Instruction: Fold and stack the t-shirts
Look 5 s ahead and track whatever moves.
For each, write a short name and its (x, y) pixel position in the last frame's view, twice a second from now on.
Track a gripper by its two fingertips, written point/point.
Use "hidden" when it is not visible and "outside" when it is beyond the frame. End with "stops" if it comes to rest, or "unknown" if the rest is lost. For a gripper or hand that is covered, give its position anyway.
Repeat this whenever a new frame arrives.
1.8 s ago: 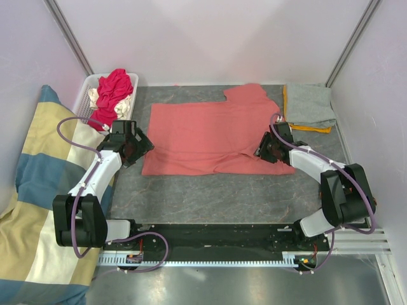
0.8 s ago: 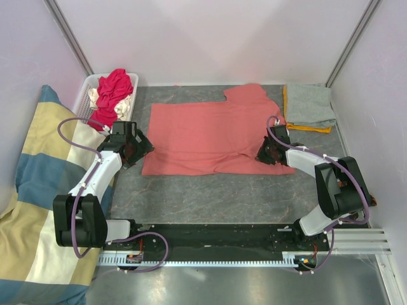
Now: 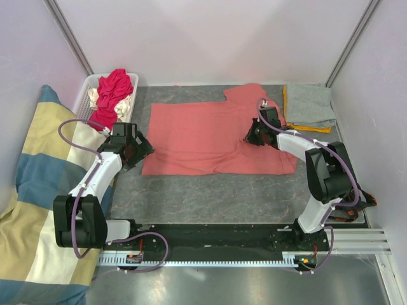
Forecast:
salmon pink t-shirt: (219, 133) (219, 133) (219, 133) (219, 133) (219, 133) (219, 133) (219, 133) (219, 134) (215, 145) (213, 151) (213, 151)
robot's left gripper: (135, 164)/(152, 151) (135, 166)/(152, 153) (137, 171)/(154, 159) (139, 179)/(156, 167) (140, 180)/(156, 168) (144, 173)/(160, 160) (158, 164)/(175, 154) (160, 168)/(176, 158) (153, 185)/(169, 173) (150, 193)/(167, 181) (151, 180)/(168, 168)
robot's right gripper: (245, 140)/(245, 140) (233, 116)/(240, 117) (253, 132)/(267, 135) (268, 162)/(284, 168) (267, 167)/(283, 172) (265, 161)/(281, 167) (258, 156)/(273, 161) (254, 159)/(269, 164) (262, 179)/(279, 185) (263, 177)/(282, 185) (253, 166)/(271, 172)

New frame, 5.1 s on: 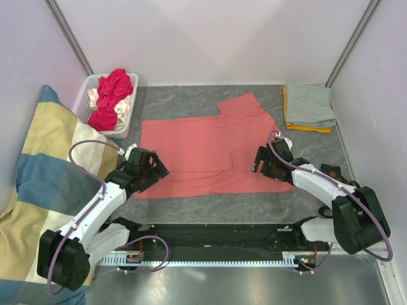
salmon pink t-shirt: (213, 151) (217, 155) (220, 159) stops
robot's left gripper: (150, 184)/(167, 172) (149, 188)/(166, 176) (148, 186)/(166, 174) (153, 154)/(171, 144) (152, 161)/(171, 152) (151, 163)/(170, 154) (149, 164)/(168, 155) (147, 141)/(164, 130) (149, 125)/(165, 118) (148, 129)/(163, 122) (152, 126)/(159, 122)
robot's right gripper: (253, 169)/(271, 175) (257, 178)/(275, 186) (261, 181)/(280, 189) (256, 94)/(275, 99) (259, 106)/(276, 106) (258, 107)/(273, 107) (257, 105)/(269, 105) (260, 106)/(260, 106) stops

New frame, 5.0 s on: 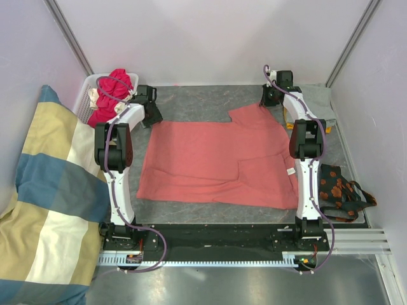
salmon pink t-shirt: (220, 159) (220, 159) (220, 159) (220, 161) (220, 164) (220, 170) (220, 175) stops
robot's left gripper: (151, 127)/(160, 122) (158, 122)/(158, 122) (158, 124)/(158, 124) (152, 125)/(152, 125) (147, 131)/(147, 131) (145, 142)/(145, 142) (143, 155)/(143, 155) (142, 161)/(142, 161) (141, 167)/(141, 167) (132, 178)/(149, 166) (125, 164)/(143, 150)
robot's right gripper: (260, 106)/(260, 106) (260, 106)/(260, 106) (264, 111)/(264, 111) (279, 107)/(279, 107) (288, 121)/(288, 121) (290, 140)/(290, 140) (290, 154)/(290, 154) (287, 166)/(287, 166) (288, 167)/(288, 167) (283, 169)/(292, 174) (281, 159)/(291, 164)

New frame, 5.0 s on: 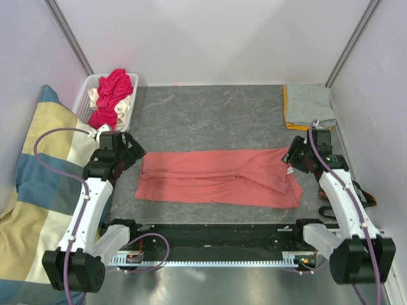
robot's left gripper: (125, 164)/(142, 150) (139, 159)/(155, 147) (143, 160)/(159, 149) (143, 162)/(160, 151) (143, 163)/(160, 152) (143, 164)/(160, 153) (144, 165)/(160, 154) (144, 169)/(161, 159) stops
robot's right gripper: (282, 159)/(293, 164) (250, 154)/(260, 155) (246, 160)/(255, 160) (250, 162)/(250, 162) (251, 161)/(251, 161) (249, 174)/(249, 174) (240, 187)/(240, 187) (231, 199)/(243, 197) (239, 182)/(257, 182) (244, 176)/(262, 176) (251, 176)/(269, 177)

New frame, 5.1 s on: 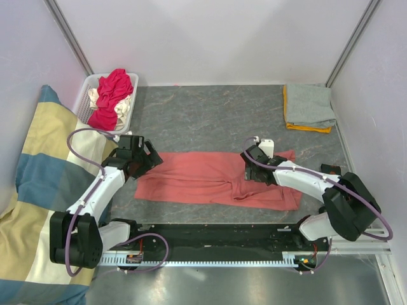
salmon pink t-shirt: (218, 179) (212, 168) (205, 158) (203, 157) (204, 157) (204, 155) (205, 154) (194, 148) (184, 143) (180, 142) (180, 142)
robot's left gripper: (145, 172)/(161, 161) (146, 170)/(162, 160) (144, 168)/(161, 158) (173, 130)/(190, 125) (211, 115)/(226, 120) (228, 129)/(240, 136) (232, 130)/(232, 130) (190, 109)/(193, 108) (177, 112)/(192, 105) (164, 108)/(182, 103) (163, 110)/(180, 105)
robot's right gripper: (252, 176)/(270, 177) (248, 162)/(265, 163) (232, 139)/(250, 137) (245, 126)/(266, 125) (257, 145)/(279, 145) (260, 157)/(283, 157) (261, 158)/(284, 158) (259, 160)/(281, 162) (230, 179)/(250, 179) (180, 185)/(199, 187) (168, 180)/(175, 181)

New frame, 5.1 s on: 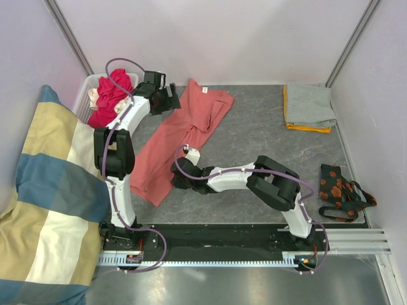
salmon pink t-shirt: (180, 142) (196, 157) (206, 163) (209, 165) (210, 166) (210, 166) (211, 165) stops
robot's left gripper: (162, 112)/(180, 107) (162, 120)/(180, 115) (166, 130)/(184, 125) (172, 136)/(189, 131) (172, 141)/(189, 137) (172, 143)/(189, 138) (172, 143)/(189, 138) (172, 143)/(189, 139) (172, 145)/(190, 140) (175, 173)/(193, 167) (179, 197)/(198, 193)
robot's right gripper: (174, 182)/(174, 182) (216, 195)/(216, 195) (237, 203)/(241, 203) (236, 166)/(249, 168) (214, 118)/(227, 116) (207, 127)/(218, 123) (211, 125)/(224, 122) (224, 124)/(237, 121) (228, 106)/(243, 106) (242, 159)/(257, 160) (233, 189)/(247, 191)

